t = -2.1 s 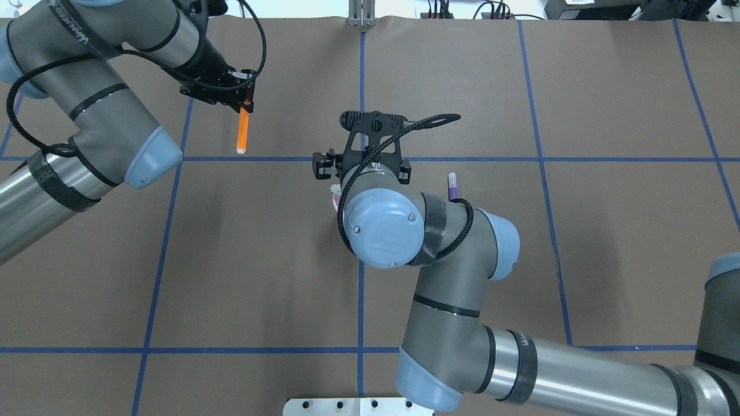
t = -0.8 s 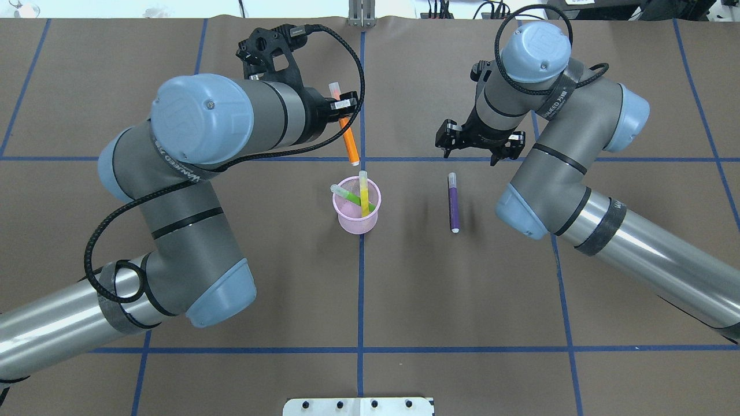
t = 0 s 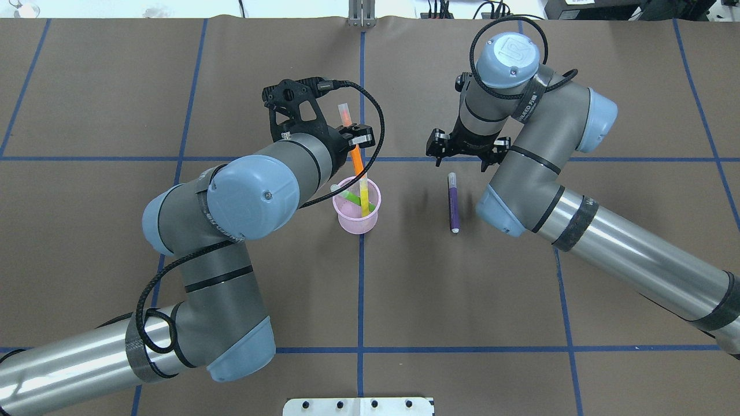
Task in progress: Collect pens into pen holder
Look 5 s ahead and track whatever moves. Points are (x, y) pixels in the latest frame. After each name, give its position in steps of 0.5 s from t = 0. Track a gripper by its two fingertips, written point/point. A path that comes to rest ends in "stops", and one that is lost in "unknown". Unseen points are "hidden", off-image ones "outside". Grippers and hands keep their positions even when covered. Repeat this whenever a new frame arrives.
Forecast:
orange highlighter pen: (353, 146) (349, 141) (347, 142) (349, 147) (352, 154) (355, 169) (358, 184) (361, 196) stops
robot's left gripper: (346, 130)/(355, 129) (342, 125)/(350, 123) (341, 126)/(349, 124) (341, 129)/(349, 128) (345, 139)/(353, 138) (342, 157)/(350, 156) (341, 158)/(357, 157) (327, 162)/(371, 157) (328, 144)/(374, 142) (280, 114)/(326, 114) (250, 108)/(296, 112)
robot's right gripper: (438, 165)/(480, 169) (430, 181)/(471, 184) (431, 184)/(471, 187) (430, 184)/(471, 187) (429, 183)/(470, 186) (428, 183)/(469, 186) (430, 184)/(471, 187) (431, 184)/(471, 187) (430, 183)/(470, 186) (431, 184)/(467, 186) (437, 186)/(464, 188)

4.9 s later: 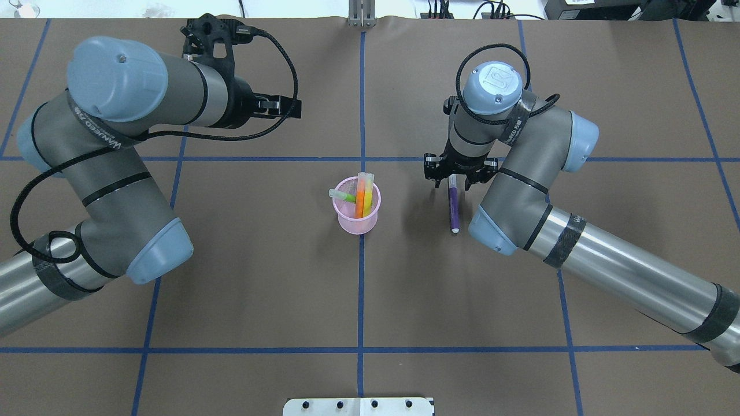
purple highlighter pen: (453, 202) (453, 202) (453, 202) (453, 202) (453, 202) (453, 201) (451, 197) (450, 192) (440, 154) (432, 124) hidden
robot's left gripper: (251, 108)/(296, 112) (248, 107)/(294, 111) (248, 107)/(294, 111) (248, 108)/(294, 111) (248, 109)/(294, 112) (249, 108)/(295, 112) (249, 108)/(294, 111) (247, 108)/(293, 111) (217, 96)/(263, 100) (142, 90)/(187, 99) (108, 92)/(153, 103)
robot's right gripper: (437, 186)/(464, 188) (439, 187)/(464, 188) (440, 187)/(464, 189) (440, 188)/(463, 190) (441, 190)/(463, 191) (444, 191)/(460, 192) (447, 190)/(455, 191) (444, 180)/(452, 180) (439, 139)/(447, 140) (416, 94)/(425, 95) (370, 99)/(380, 100)

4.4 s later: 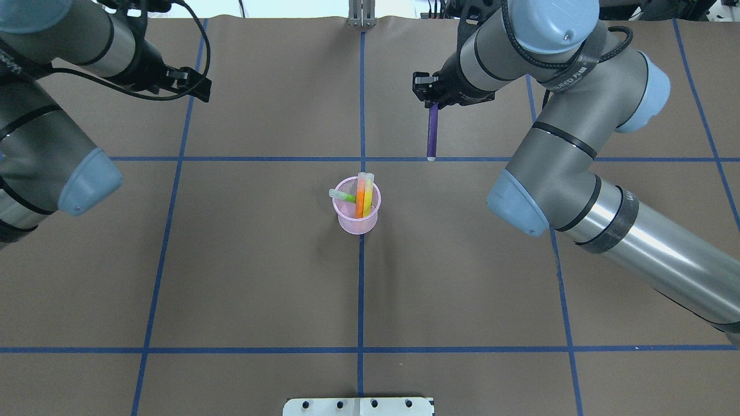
purple highlighter pen: (432, 124) hidden hidden hidden hidden hidden hidden (355, 201) stops
robot's left gripper: (159, 90)/(205, 98) (111, 92)/(156, 103) (104, 95)/(149, 105) (102, 97)/(147, 108) (101, 99)/(146, 109) (100, 99)/(145, 109) (54, 71)/(98, 84) outside/(17, 65) outside outside outside
robot's right gripper: (425, 103)/(434, 104) (379, 91)/(388, 92) (355, 129)/(365, 128) (353, 151)/(362, 150) (351, 162)/(361, 161) (330, 167)/(371, 164) (358, 145)/(410, 140) (493, 110)/(545, 95) (649, 98)/(697, 84) outside outside

